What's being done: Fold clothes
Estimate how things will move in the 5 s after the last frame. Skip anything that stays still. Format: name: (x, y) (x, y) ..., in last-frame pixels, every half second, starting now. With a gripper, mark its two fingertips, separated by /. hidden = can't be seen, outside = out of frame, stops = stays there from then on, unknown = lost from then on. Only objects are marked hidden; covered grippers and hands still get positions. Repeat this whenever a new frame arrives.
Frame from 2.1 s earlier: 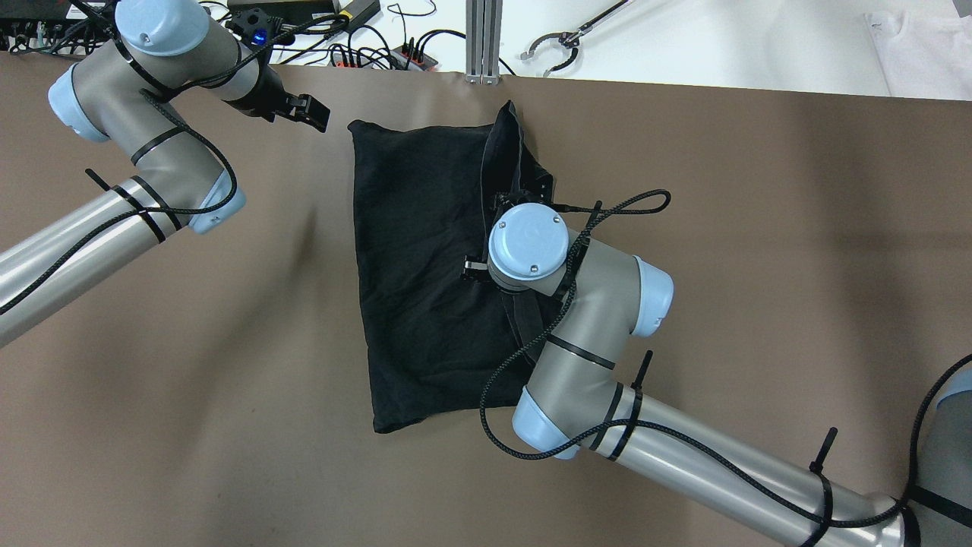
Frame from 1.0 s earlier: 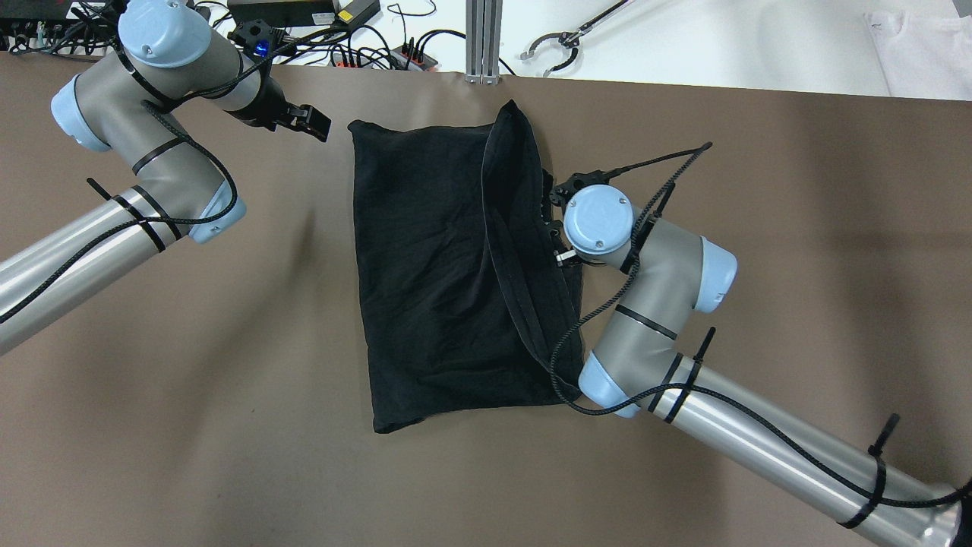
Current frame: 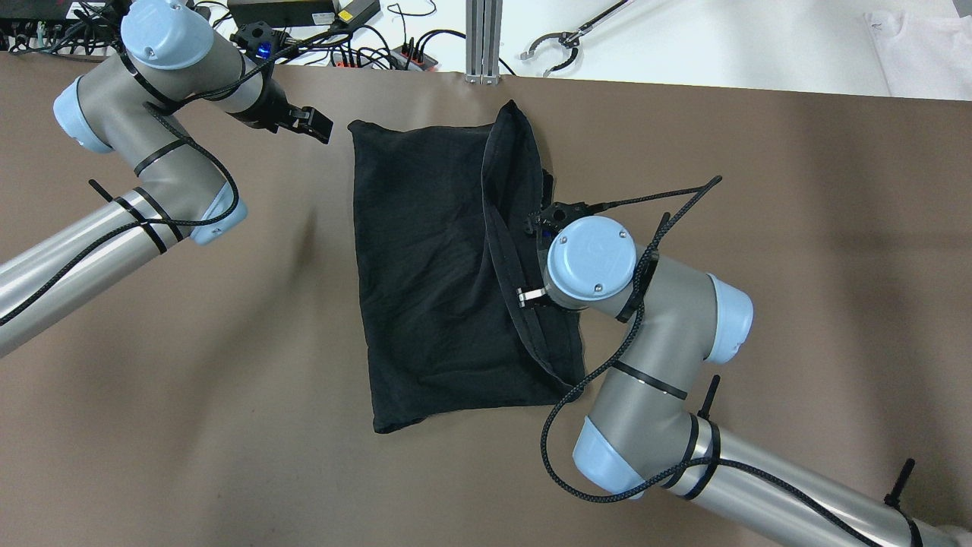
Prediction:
black garment: (462, 267) (462, 267) (462, 267) (462, 267) (462, 267) (464, 269) (466, 271) (469, 273) (487, 294) stops
robot's left gripper: (280, 129)/(327, 139) (280, 129)/(327, 139) (279, 132)/(326, 141) (280, 134)/(326, 143) (279, 134)/(326, 144) (280, 134)/(326, 144) (280, 134)/(326, 144) (281, 135)/(327, 144) (283, 133)/(330, 142) (305, 167)/(354, 168) (319, 286)/(368, 278)
robot's right gripper: (541, 303)/(576, 296) (510, 354)/(543, 347) (524, 355)/(537, 351) (531, 348)/(539, 346) (528, 351)/(542, 347) (532, 351)/(539, 349) (543, 339)/(544, 339) (611, 364)/(611, 364) (617, 383)/(619, 382) (595, 368)/(636, 363) (579, 348)/(636, 342)

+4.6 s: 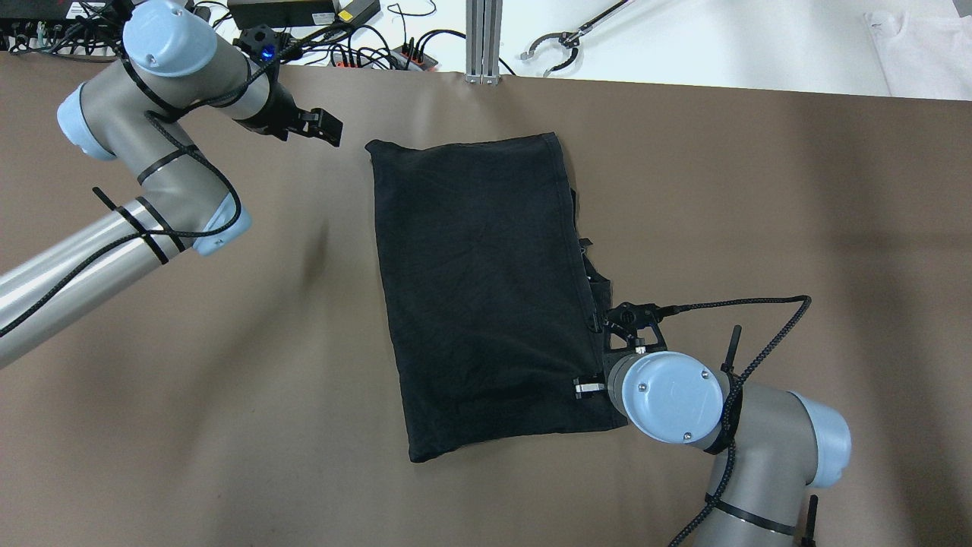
robot's left gripper: (313, 198)/(362, 197) (326, 317)/(375, 305) (367, 383)/(412, 358) (397, 452)/(442, 425) (405, 457)/(445, 425) (401, 454)/(441, 422) (403, 454)/(441, 423) (407, 445)/(440, 418) (412, 443)/(444, 417) (419, 436)/(440, 419) (424, 428)/(425, 427)
robot's right gripper: (591, 361)/(641, 355) (577, 346)/(634, 341) stops

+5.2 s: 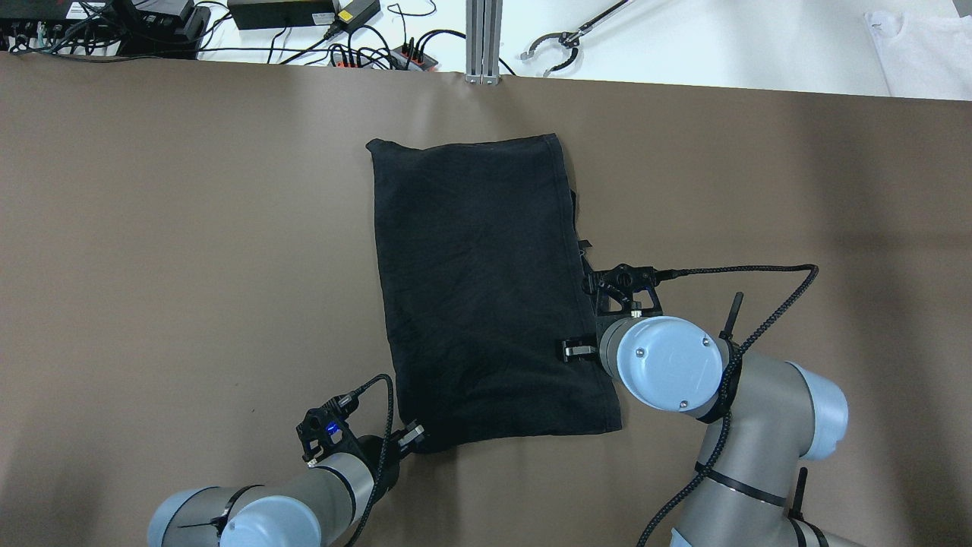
black garment: (488, 299) (472, 312) stops
robot's left gripper: (412, 430)/(413, 430) (386, 444)/(387, 444) stops
robot's right gripper: (576, 344)/(633, 340) (573, 346)/(631, 341) (543, 355)/(597, 375) (517, 360)/(557, 393) (517, 366)/(556, 399) (533, 373)/(573, 407) (528, 396)/(569, 428) (530, 402)/(569, 432) (536, 398)/(562, 421) (543, 401)/(552, 411) (539, 396)/(543, 400)

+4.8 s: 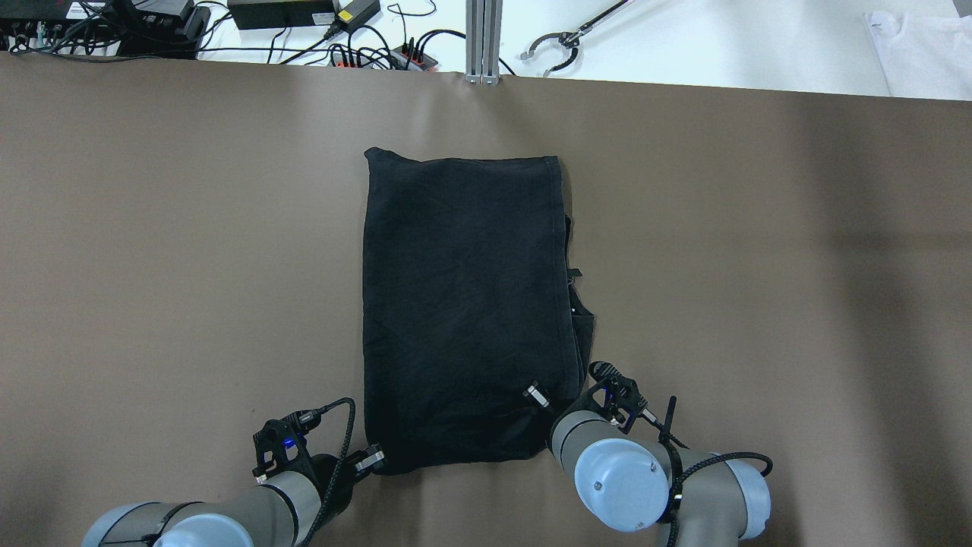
black garment: (471, 310) (469, 312) (471, 335) (475, 351) (479, 318) (483, 307) (486, 296) (487, 285) (488, 275) (489, 266) (489, 266)
robot's left gripper: (384, 449)/(385, 448) (393, 447)/(394, 446) (360, 463)/(361, 463) (360, 393)/(362, 392) (366, 314)/(367, 313) (404, 246)/(405, 246) (403, 205)/(404, 204) (398, 196)/(415, 192) (381, 192)/(433, 180) (379, 192)/(433, 180) (271, 173)/(327, 169)
robot's right gripper: (544, 401)/(548, 405) (537, 396)/(541, 400) (534, 449)/(539, 453) (548, 413)/(552, 417) (555, 333)/(560, 337) (560, 285)/(564, 289) (550, 241)/(554, 245) (540, 197)/(560, 210) (503, 197)/(547, 225) (502, 211)/(547, 236) (566, 198)/(617, 205)

